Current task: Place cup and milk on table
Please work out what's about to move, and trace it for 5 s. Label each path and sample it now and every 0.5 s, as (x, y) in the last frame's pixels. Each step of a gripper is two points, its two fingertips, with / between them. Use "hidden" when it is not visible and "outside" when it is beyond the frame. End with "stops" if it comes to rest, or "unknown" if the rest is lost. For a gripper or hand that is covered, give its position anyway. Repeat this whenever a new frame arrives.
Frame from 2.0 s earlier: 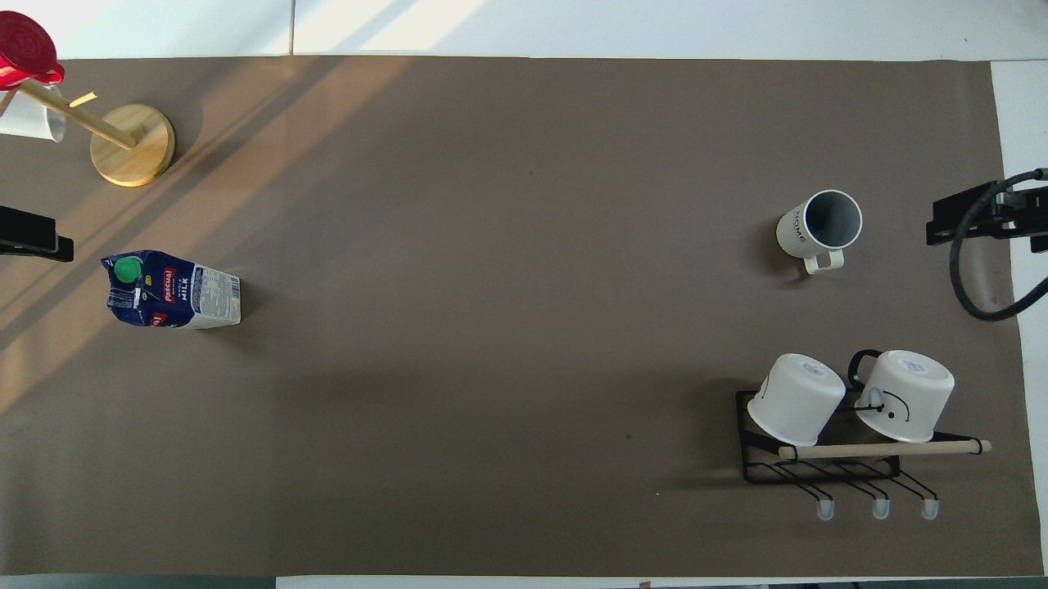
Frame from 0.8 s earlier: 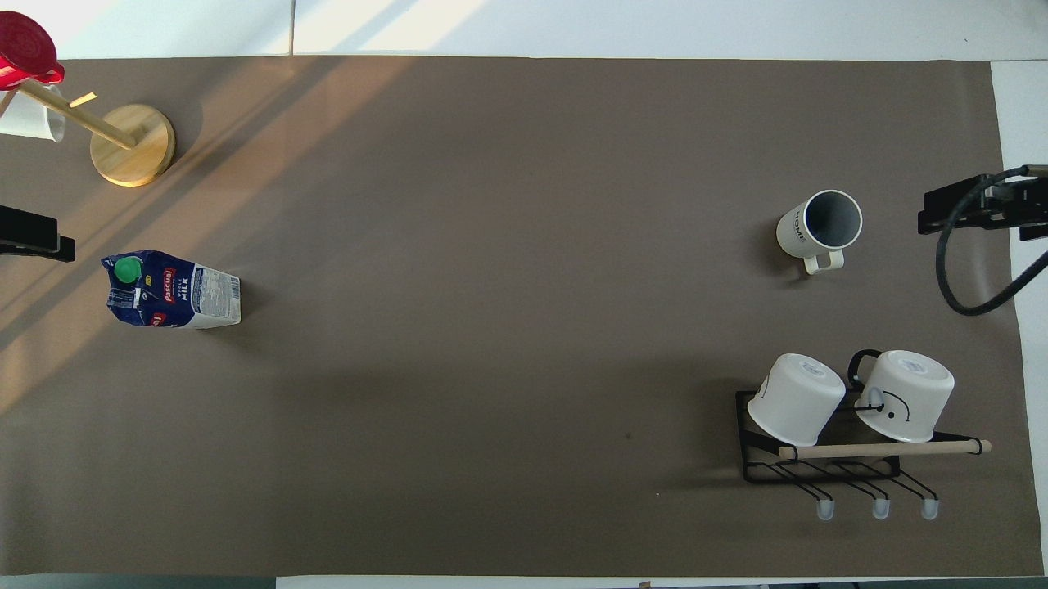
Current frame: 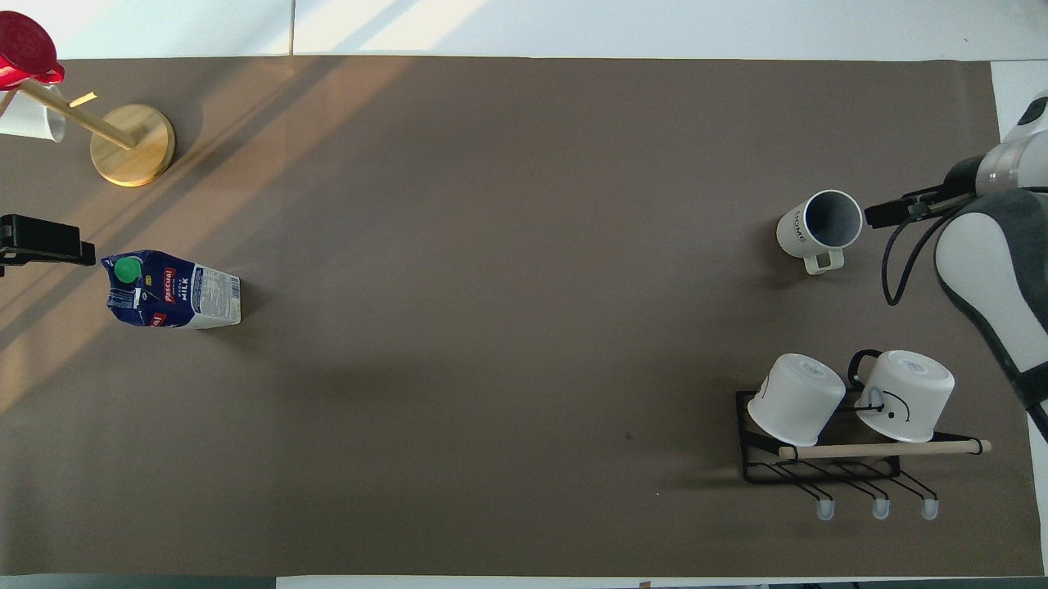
blue milk carton: (174, 291) (174, 291) (174, 291) (169, 284) (149, 270) (167, 263) (276, 273) (381, 276) (444, 275) (468, 278) (473, 278)
white mug with dark interior: (819, 227) (819, 227) (816, 229) (810, 215) (704, 213) (589, 254) (549, 273) (545, 280) stops
robot's left gripper: (83, 253)/outside (137, 266)/(62, 277) (169, 268)/(101, 279) (154, 268)/(117, 275) (124, 247)/(93, 253) (132, 244)/(98, 246) (268, 252)/(234, 255) (383, 259)/(351, 263) (451, 252)/(421, 256) (472, 259)/(442, 262) (478, 263)/(449, 267)
robot's right gripper: (935, 195)/(871, 213) (894, 204)/(837, 221) (856, 210)/(835, 216) (854, 204)/(851, 204) (738, 203)/(735, 203) (613, 245)/(610, 246) (579, 265)/(576, 266) (585, 267)/(560, 272) (724, 213)/(652, 213) (895, 225)/(811, 215) outside/(947, 227)

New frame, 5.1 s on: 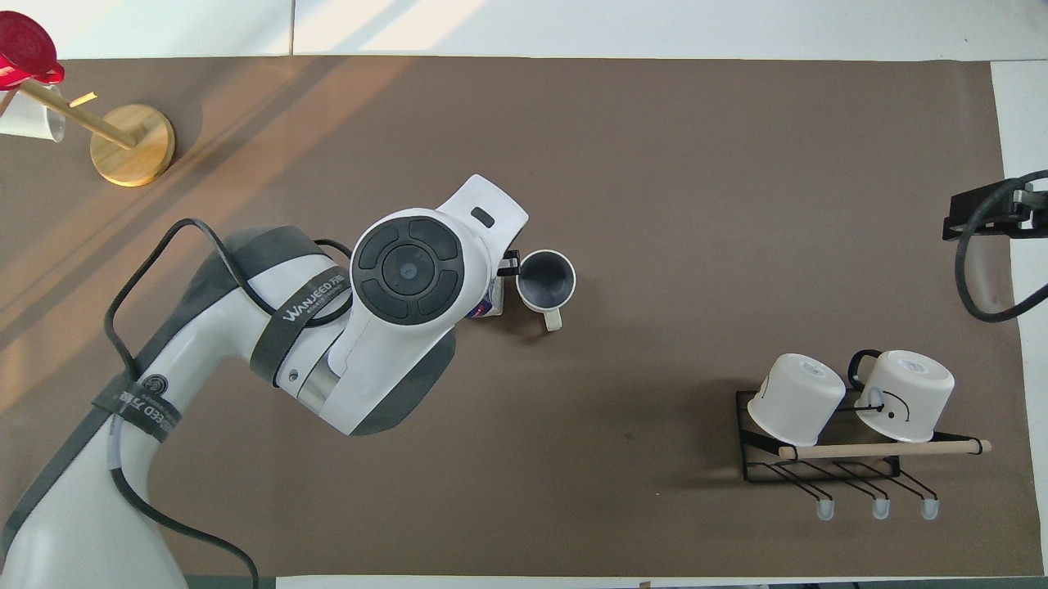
robot's left gripper: (481, 263)/(446, 267) (486, 241)/(414, 255) (353, 218)/(273, 239) (204, 223)/(120, 234) (103, 229)/(9, 234) (98, 227)/(5, 233) (59, 233)/outside (43, 247)/outside (37, 257)/outside (49, 264)/outside (50, 264)/outside

